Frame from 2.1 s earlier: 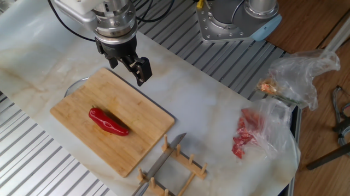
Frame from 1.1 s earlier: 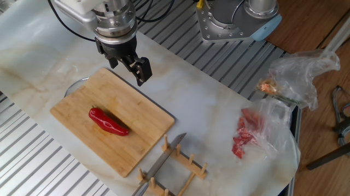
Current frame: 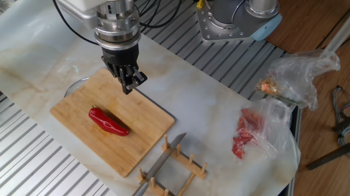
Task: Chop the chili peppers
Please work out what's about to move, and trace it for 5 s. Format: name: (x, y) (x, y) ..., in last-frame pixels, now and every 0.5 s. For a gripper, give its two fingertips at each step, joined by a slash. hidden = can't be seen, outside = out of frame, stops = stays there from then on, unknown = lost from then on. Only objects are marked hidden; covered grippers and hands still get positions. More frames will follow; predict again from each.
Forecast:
gripper: (128, 90)/(128, 90) (129, 92)/(128, 92) (127, 93)/(127, 93) (128, 93)/(128, 93) (132, 98)/(132, 98) (131, 99)/(130, 99) (130, 103)/(130, 103) (134, 104)/(133, 104) (138, 103)/(138, 103) (141, 102)/(141, 101) (141, 101)/(141, 100)

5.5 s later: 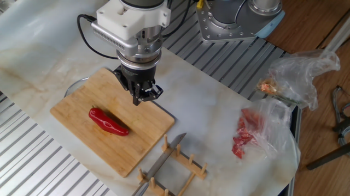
gripper: (138, 101)/(138, 101) (139, 103)/(138, 103) (139, 103)/(138, 103) (139, 103)/(139, 102) (141, 102)/(141, 102) (142, 101)/(142, 101) (144, 102)/(143, 102) (145, 102)/(144, 102) (145, 103)/(145, 103) stops

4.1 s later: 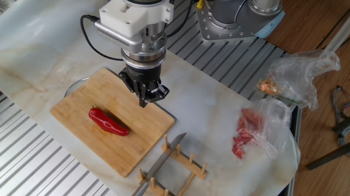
gripper: (145, 103)/(145, 103) (146, 105)/(145, 104) (146, 105)/(145, 105) (146, 108)/(145, 108) (145, 112)/(145, 112) (142, 116)/(142, 115) (139, 115)/(139, 115) (137, 112)/(137, 111) (138, 108)/(138, 107) (137, 102)/(137, 102) (139, 103)/(138, 103)

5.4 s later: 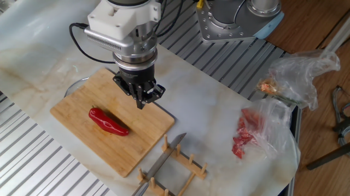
gripper: (142, 105)/(142, 104) (144, 107)/(143, 107) (143, 110)/(142, 109) (143, 118)/(142, 118) (142, 121)/(142, 120) (144, 122)/(144, 122) (147, 115)/(146, 115) (150, 108)/(150, 108) (152, 122)/(150, 120) (155, 141)/(153, 140) (150, 139)/(146, 137)

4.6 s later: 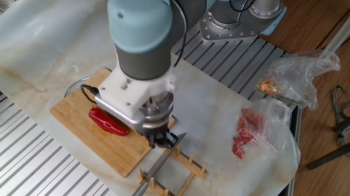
gripper: (155, 143)/(154, 142) (148, 139)/(144, 136) (152, 146)/(143, 142) (164, 159)/(153, 152) (166, 166)/(155, 158) (163, 174)/(153, 166) (161, 176)/(151, 168) (162, 174)/(152, 167) (164, 174)/(154, 167) (163, 175)/(154, 167) (159, 175)/(150, 168)

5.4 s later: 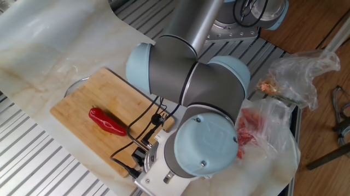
steel knife: (156, 167) (153, 166) (150, 166) (147, 165) stops
gripper: (155, 174)/(147, 167) (153, 173)/(145, 167) (150, 171)/(143, 165) (147, 168)/(141, 162) (149, 166)/(142, 161) (151, 165)/(144, 160) (150, 165)/(144, 159) (149, 167)/(143, 161) (150, 167)/(145, 161) stops

